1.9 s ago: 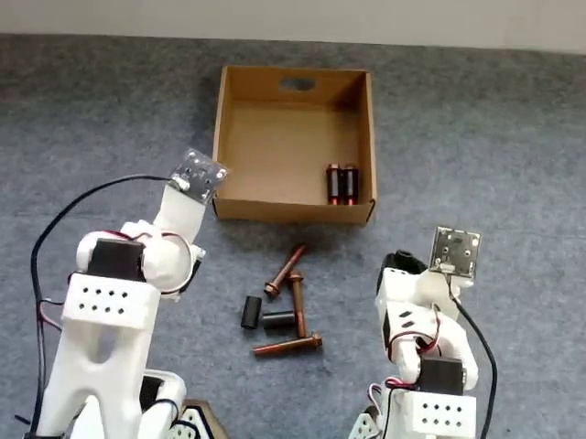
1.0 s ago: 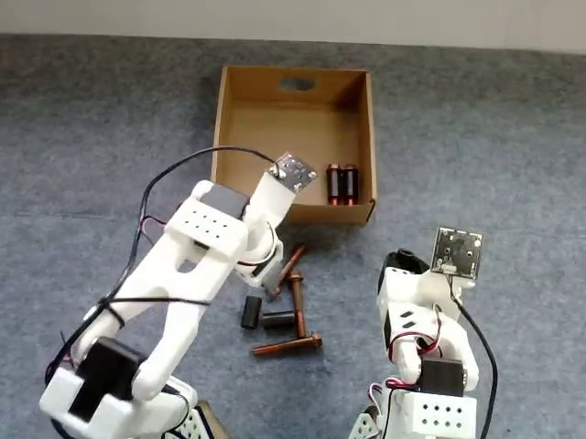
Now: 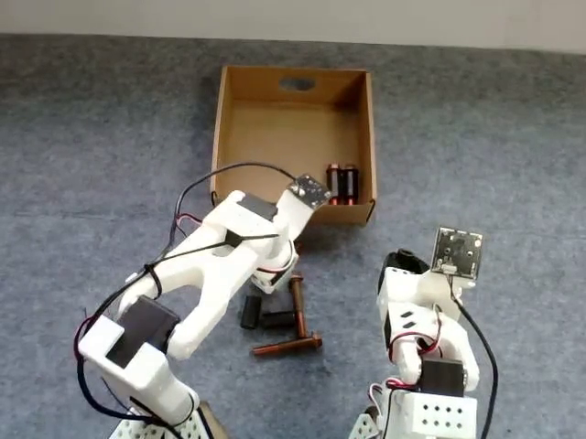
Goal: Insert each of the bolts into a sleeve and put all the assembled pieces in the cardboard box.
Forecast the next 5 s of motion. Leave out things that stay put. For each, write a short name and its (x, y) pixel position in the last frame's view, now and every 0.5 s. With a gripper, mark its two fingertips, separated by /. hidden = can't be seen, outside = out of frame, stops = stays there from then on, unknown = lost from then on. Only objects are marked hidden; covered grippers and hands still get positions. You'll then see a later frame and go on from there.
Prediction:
copper bolt: (283, 270) (283, 270) (245, 250) (217, 275) (208, 295) (209, 293) (211, 285) (214, 275) (215, 280) stops
left gripper: (286, 280)/(274, 269) (284, 279)/(275, 271) (244, 258)/(235, 248) (209, 283)/(206, 270) (195, 303)/(191, 287) (192, 305)/(177, 286) (199, 302)/(171, 288) (208, 279)/(176, 274) (212, 281)/(181, 277) (208, 288)/(177, 284) (216, 294)/(185, 291)

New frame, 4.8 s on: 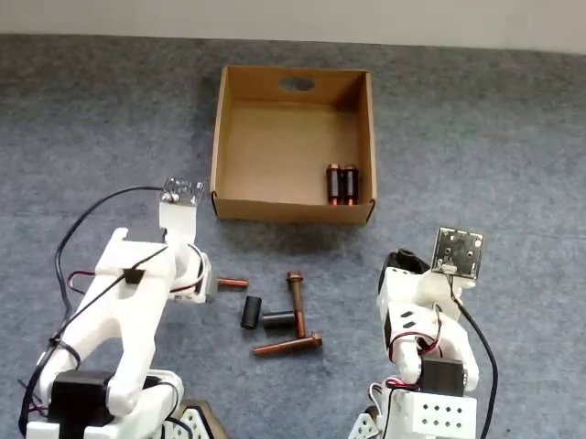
copper bolt: (214, 283) hidden hidden hidden (222, 258) (208, 277) (208, 288) (213, 291) (217, 293) (219, 294) (214, 289)
left gripper: (211, 298)/(180, 294) (222, 287)/(191, 286) (232, 277)/(202, 279) (238, 265)/(209, 272) (227, 257)/(201, 267) (221, 276)/(197, 275) (215, 295)/(195, 277) (217, 300)/(198, 281) (224, 297)/(207, 281) (229, 291)/(215, 282) (224, 286)/(212, 278)

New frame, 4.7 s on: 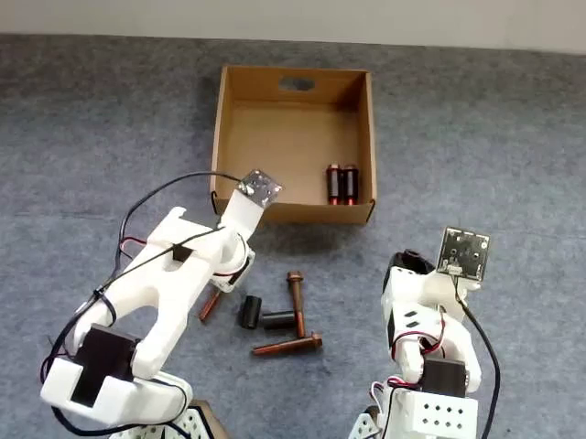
copper bolt: (219, 294) (210, 287) (202, 280) (193, 273) hidden (192, 187) (217, 185) (233, 180) (249, 176) (264, 173) (276, 173)
black sleeve: (408, 261) (408, 261) (408, 261) (408, 261) (408, 261) (407, 261) (393, 258) (365, 245) (336, 233) (319, 225) (319, 225)
left gripper: (229, 290)/(217, 283) (220, 283)/(208, 276) (212, 276)/(200, 269) (203, 269)/(191, 262) (201, 226)/(188, 220) (203, 178)/(189, 174) (228, 176)/(214, 171) (244, 173)/(229, 167) (260, 169)/(244, 163) (274, 167)/(258, 161) (287, 166)/(271, 160)
right gripper: (398, 257)/(418, 261) (398, 257)/(418, 261) (398, 257)/(418, 261) (398, 257)/(418, 261) (398, 257)/(418, 261) (396, 257)/(417, 260) (383, 255)/(404, 257) (353, 243)/(376, 242) (324, 231)/(347, 227) (306, 224)/(331, 218) (306, 224)/(331, 218)

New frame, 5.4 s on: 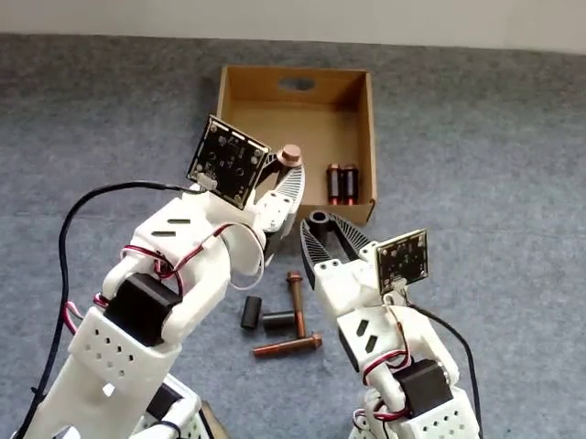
copper bolt: (286, 173) (287, 168) (289, 164) (296, 162) (322, 168) (320, 179) (324, 182) (326, 187) (320, 201) (315, 216) (315, 223)
left gripper: (298, 166)/(281, 160) (299, 161)/(282, 155) (300, 156)/(283, 151) (308, 155)/(291, 149) (335, 161)/(317, 155) (333, 172)/(316, 166) (337, 175)/(320, 169) (338, 181)/(322, 174) (332, 196)/(316, 190) (325, 212)/(310, 206) (338, 215)/(305, 199)

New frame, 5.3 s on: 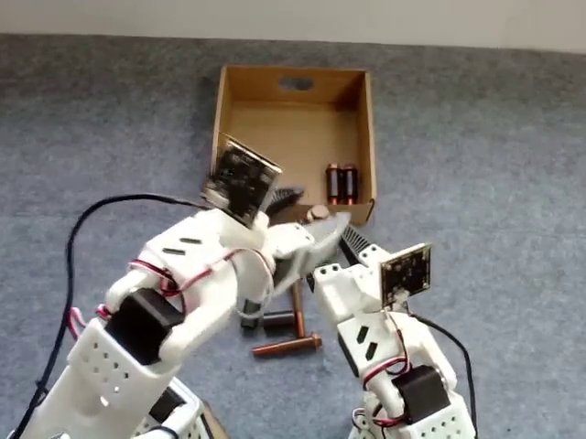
copper bolt: (316, 226) (316, 226) (318, 227) (373, 211) (367, 175) (311, 127) (313, 141) (311, 169) (312, 182) stops
black sleeve: (317, 228) (317, 228) (319, 228) (376, 210) (369, 172) (311, 124) (313, 138) (311, 165) (312, 180) (313, 183) (315, 184)
left gripper: (348, 215)/(303, 191) (165, 212)/(121, 212) (161, 258)/(126, 262) (161, 269)/(128, 273) (162, 270)/(129, 274) stops
right gripper: (305, 226)/(330, 219) (304, 226)/(330, 219) (306, 227)/(332, 221) (359, 208)/(394, 202) (353, 170)/(387, 166) (299, 123)/(323, 122) (304, 138)/(324, 138) (302, 165)/(321, 165) (303, 180)/(321, 179) (303, 183)/(322, 183) (301, 185)/(324, 183)

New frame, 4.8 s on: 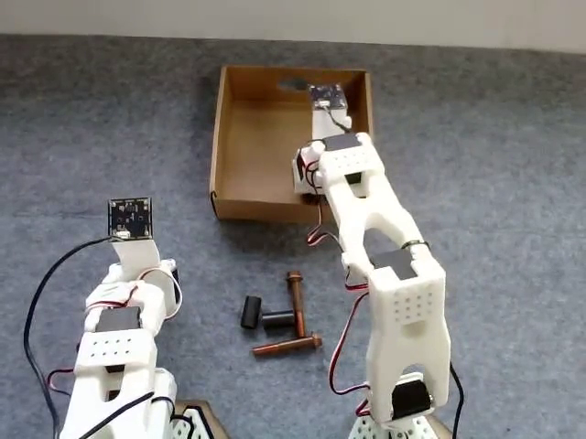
left gripper: (166, 273)/(133, 275) (166, 273)/(133, 275) (166, 273)/(133, 275) (166, 273)/(133, 275) (164, 273)/(131, 275) (151, 273)/(119, 277) (112, 272)/(85, 288) (93, 274)/(71, 297) stops
right gripper: (303, 186)/(323, 185) (299, 183)/(326, 181) (316, 171)/(345, 169) (326, 182)/(358, 179) (317, 233)/(347, 225) (276, 315)/(294, 293) (270, 334)/(282, 309) (274, 336)/(282, 309) (276, 330)/(280, 311) (278, 311)/(289, 294) (340, 309)/(357, 300)

